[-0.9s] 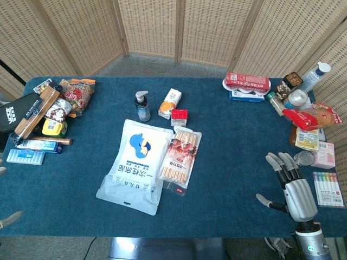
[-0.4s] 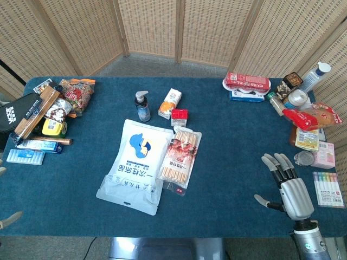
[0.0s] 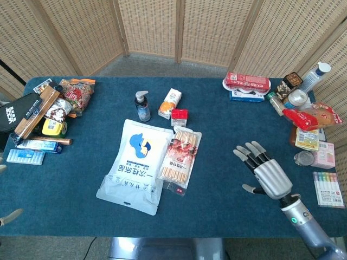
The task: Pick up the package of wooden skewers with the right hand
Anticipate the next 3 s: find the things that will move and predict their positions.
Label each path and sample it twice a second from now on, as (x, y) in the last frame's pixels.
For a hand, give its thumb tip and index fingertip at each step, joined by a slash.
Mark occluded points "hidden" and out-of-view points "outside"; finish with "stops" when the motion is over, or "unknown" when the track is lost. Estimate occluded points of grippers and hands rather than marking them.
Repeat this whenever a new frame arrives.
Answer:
package of wooden skewers: (180, 159) (180, 159) (180, 159) (180, 159) (183, 161) (191, 161) (197, 159)
left robot hand: (22, 210)/(6, 167) (22, 204)/(7, 161) (19, 200)/(1, 158) (17, 198)/(0, 156) (17, 198)/(0, 155) (18, 198)/(1, 156) (20, 199)/(3, 156)
right robot hand: (243, 186)/(234, 151) (218, 178)/(195, 155) (197, 173)/(171, 161) (186, 170)/(164, 162) (185, 170)/(169, 166) (189, 169)/(177, 168) (195, 167)/(183, 165)

